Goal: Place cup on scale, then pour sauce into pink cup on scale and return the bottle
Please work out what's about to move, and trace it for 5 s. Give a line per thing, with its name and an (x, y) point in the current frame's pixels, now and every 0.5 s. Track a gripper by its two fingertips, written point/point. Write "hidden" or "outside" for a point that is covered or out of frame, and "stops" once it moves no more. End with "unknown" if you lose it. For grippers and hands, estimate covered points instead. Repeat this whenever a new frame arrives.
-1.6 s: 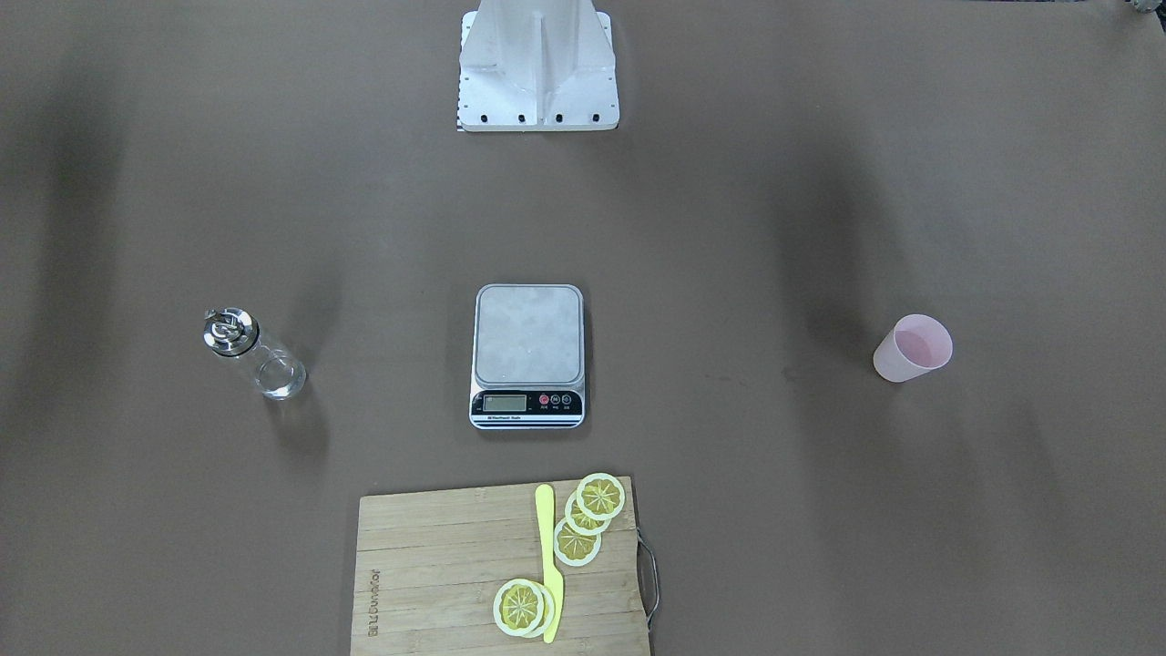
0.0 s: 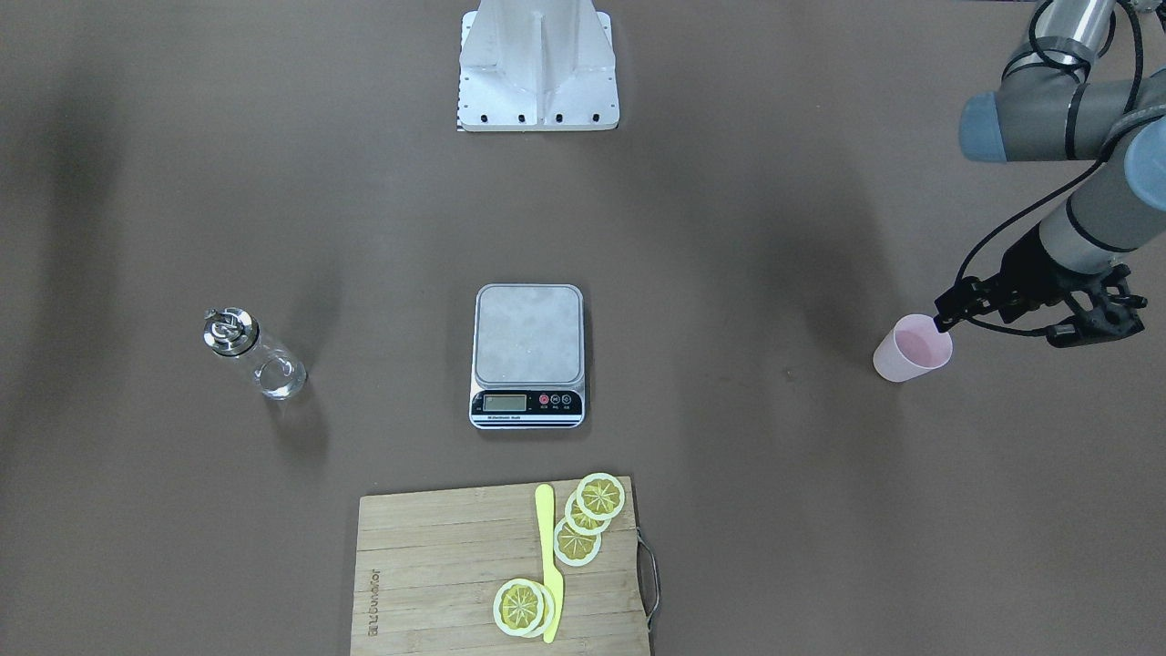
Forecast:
pink cup: (913, 348) (901, 351) (889, 354) (878, 357) (776, 347) (662, 335) (547, 324) (517, 320) stops
robot's left gripper: (1006, 319)/(944, 327) (993, 340)/(932, 347) (960, 343)/(925, 347) (918, 353)/(917, 353) (773, 332)/(771, 332) (620, 296)/(618, 296) (557, 318)/(555, 318) (562, 319)/(544, 317) (596, 318)/(530, 311) (709, 294)/(633, 290) (876, 286)/(799, 278)

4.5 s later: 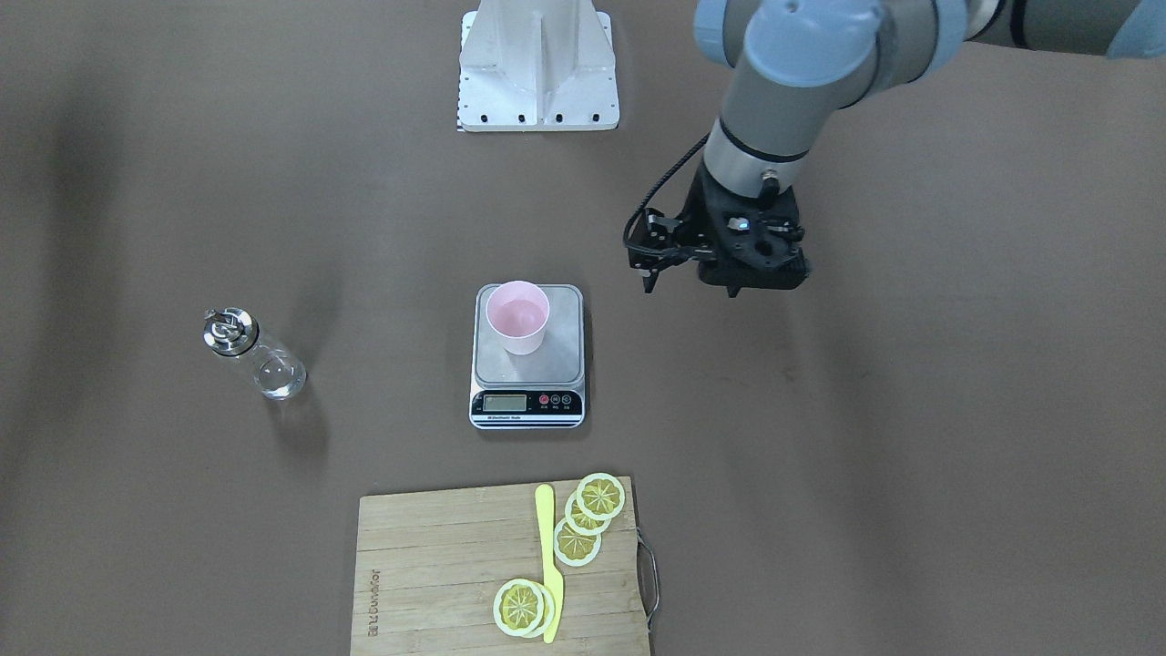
robot's left gripper: (725, 293)/(649, 288) (894, 287)/(817, 279) (1005, 295)/(924, 284) (1047, 305)/(963, 293) (1081, 310)/(995, 296) (1081, 314)/(994, 300) (1080, 316)/(992, 302) stops
robot's right gripper: outside outside (9, 197)/outside (57, 234)/outside (127, 263)/(67, 322) (180, 295)/(121, 352) (236, 322)/(185, 379) (266, 326)/(218, 383) (270, 332)/(225, 387) (271, 330)/(222, 387) (298, 324)/(250, 379)

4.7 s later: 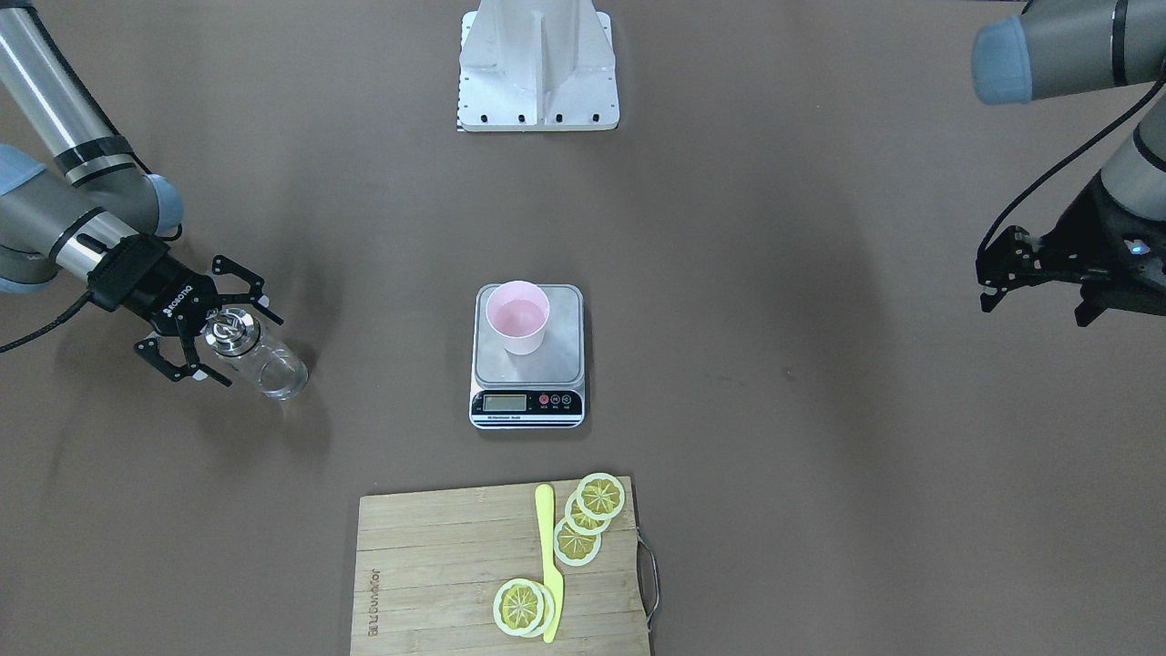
glass bottle with metal spout: (257, 355) (259, 356) (260, 357) (260, 363) (269, 358) (298, 332) (327, 306) (349, 290) (363, 287) (377, 284) (387, 284)
robot's right gripper: (280, 329)/(232, 384) (300, 327)/(253, 380) (295, 352)/(255, 391) (293, 362)/(253, 399) (291, 365)/(249, 401) (286, 381)/(239, 415) (336, 346)/(283, 374) (396, 289)/(348, 305) (414, 279)/(379, 295) (416, 277)/(385, 293) (414, 300)/(384, 317)

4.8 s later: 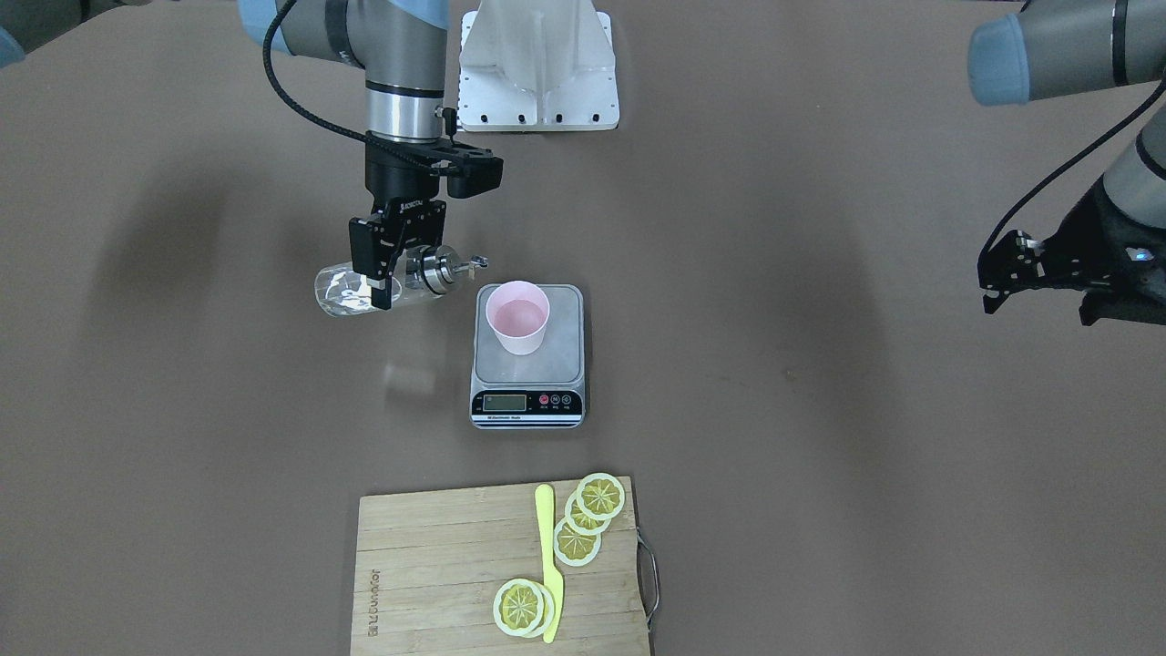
glass bottle with metal spout: (386, 282) (388, 287) (384, 288) (379, 289) (374, 290) (383, 293) (384, 293) (384, 293) (385, 291) (387, 284) (341, 292)
robot's right gripper: (414, 291)/(383, 308) (410, 302)/(383, 320) (395, 292)/(376, 312) (372, 289)/(361, 311) (382, 299)/(376, 322) (390, 301)/(387, 326) (385, 305)/(387, 330) (385, 305)/(386, 329) (398, 311)/(382, 330) (406, 301)/(378, 317) (394, 305)/(349, 324)

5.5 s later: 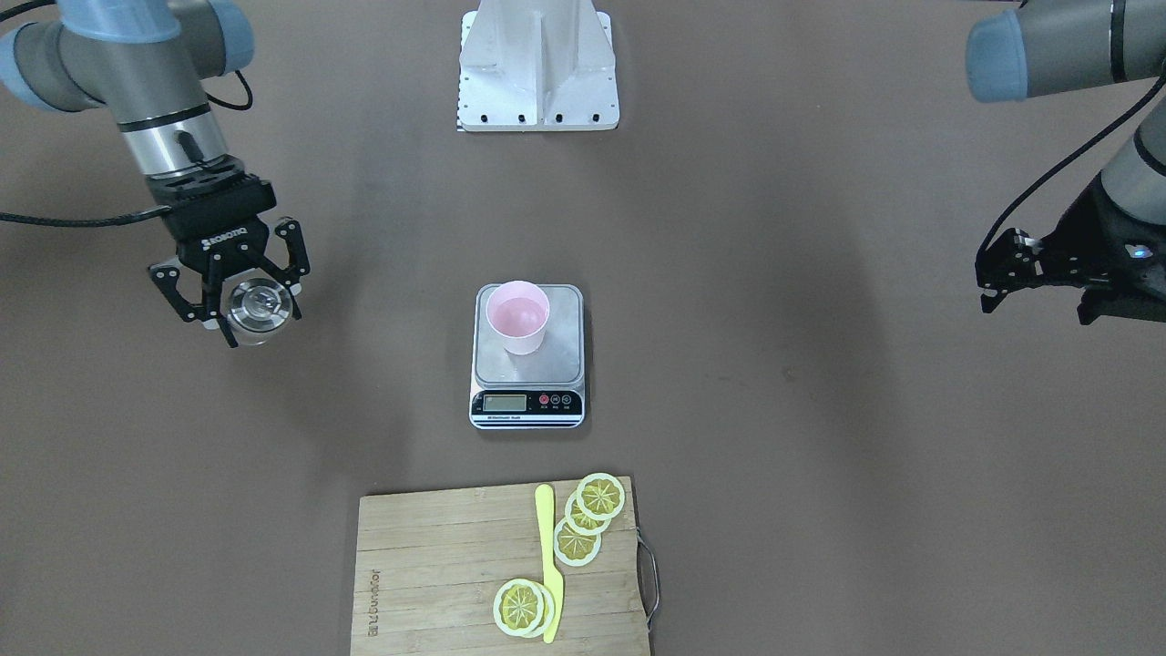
glass bottle with metal spout: (259, 312) (174, 329) (181, 334) (191, 339) (196, 345) (193, 347) stops
robot's right gripper: (293, 321)/(237, 345) (203, 333)/(146, 360) (219, 338)/(167, 372) (238, 346)/(190, 381) (234, 346)/(188, 382) (211, 342)/(167, 377) (213, 335)/(165, 373) (213, 320)/(150, 370) (164, 290)/(99, 337) (52, 275)/outside outside

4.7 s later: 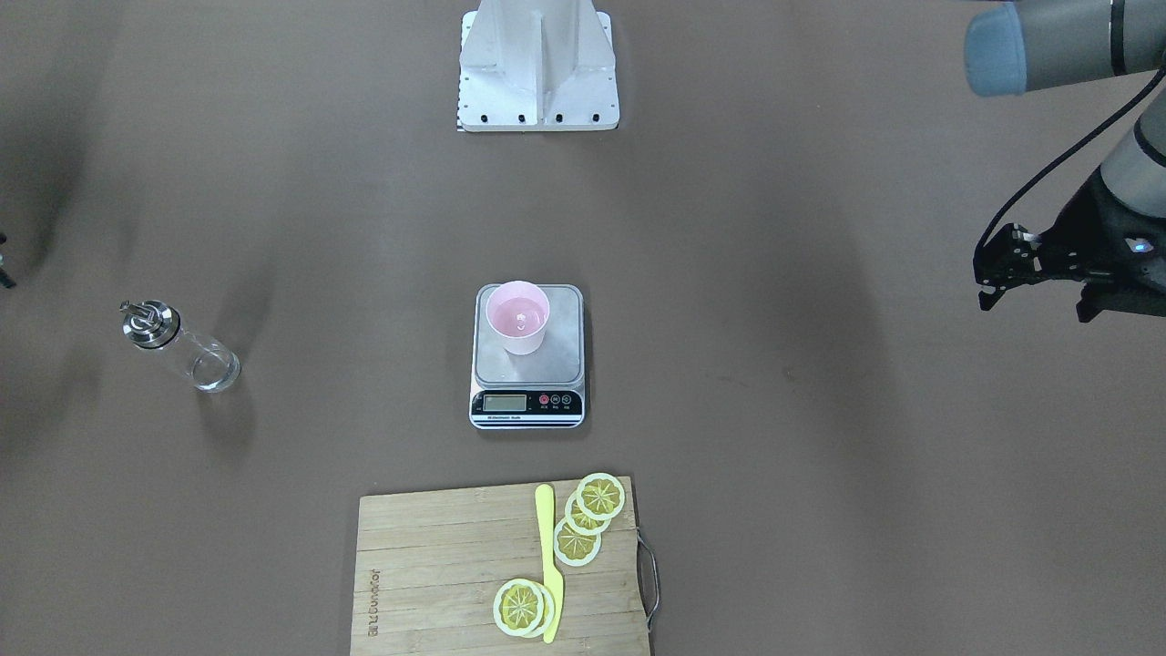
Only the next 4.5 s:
robot's left gripper: (1078, 316)/(986, 305) (1076, 314)/(985, 303) (1081, 307)/(992, 297) (1087, 302)/(999, 294) (1090, 301)/(1004, 294) (1102, 305)/(1016, 300) (1145, 318)/(1062, 312) outside outside outside
robot's right gripper: (10, 290)/outside outside outside outside outside outside outside stops

